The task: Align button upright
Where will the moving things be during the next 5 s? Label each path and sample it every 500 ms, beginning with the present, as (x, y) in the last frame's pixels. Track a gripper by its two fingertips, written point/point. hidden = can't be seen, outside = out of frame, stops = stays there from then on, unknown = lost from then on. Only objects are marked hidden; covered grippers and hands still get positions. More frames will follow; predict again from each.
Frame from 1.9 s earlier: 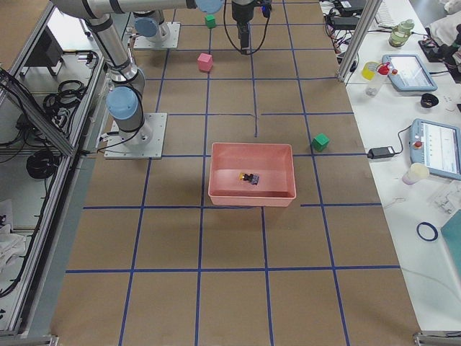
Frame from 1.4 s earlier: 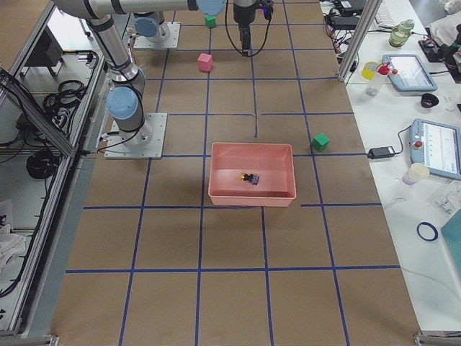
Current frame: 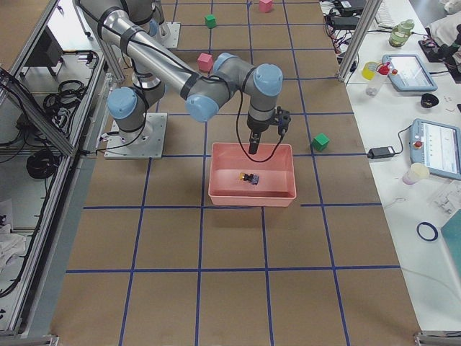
robot's right gripper: (255, 132)/(252, 151) (254, 153)/(250, 171) (252, 157)/(248, 175) (251, 162)/(246, 180) (255, 165)/(251, 183) (259, 166)/(255, 184) (258, 167)/(254, 185) (257, 168)/(254, 186) (256, 168)/(253, 186) (255, 169)/(252, 187) (253, 171)/(251, 187)

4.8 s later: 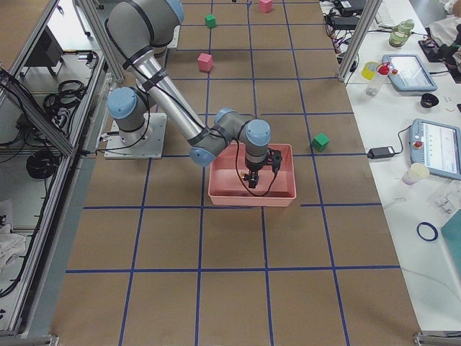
yellow-capped push button: (249, 178) (250, 179) (250, 179) (256, 153) (264, 120) (267, 95) (260, 84) (254, 73) (253, 73) stops
robot's right gripper: (254, 170)/(252, 187) (252, 175)/(251, 185) (253, 177)/(252, 185) (259, 170)/(258, 178) (271, 130)/(272, 138) (271, 84)/(272, 90) (264, 69)/(265, 75) (257, 70)/(257, 75) (255, 72)/(256, 77) stops

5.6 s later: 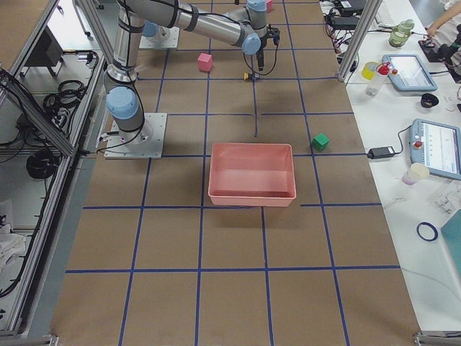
robot's left gripper: outside/(238, 8) outside/(237, 7) (240, 8)/(239, 17) (247, 25)/(247, 34) (249, 37)/(250, 45) (244, 49)/(246, 58) (246, 59)/(249, 68) (248, 68)/(249, 77) (248, 72)/(249, 80) (249, 74)/(251, 81) (249, 77)/(250, 80)
robot's right gripper: (260, 59)/(261, 71) (256, 51)/(259, 64) (245, 36)/(249, 49) stops

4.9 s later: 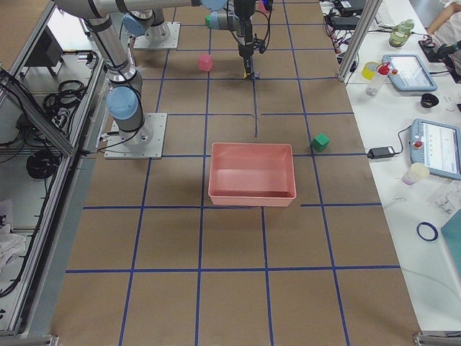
yellow-capped push button: (251, 76) (252, 71) (253, 68) (253, 66) (251, 65) (248, 65) (246, 66) (245, 68) (244, 71) stops
robot's left gripper: (249, 77)/(250, 80) (250, 74)/(251, 77) (250, 70)/(254, 72) (250, 69)/(256, 69) (248, 66)/(254, 67) (245, 67)/(251, 68) (244, 69)/(249, 71) (243, 71)/(249, 72) (242, 72)/(249, 73) (239, 68)/(254, 71) (238, 67)/(254, 71)

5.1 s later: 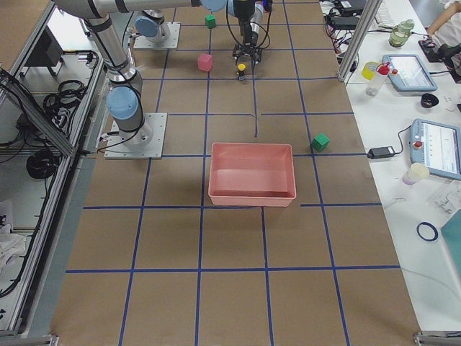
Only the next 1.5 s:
robot's left gripper: (238, 67)/(254, 71) (245, 57)/(261, 59) (258, 29)/(271, 32) outside

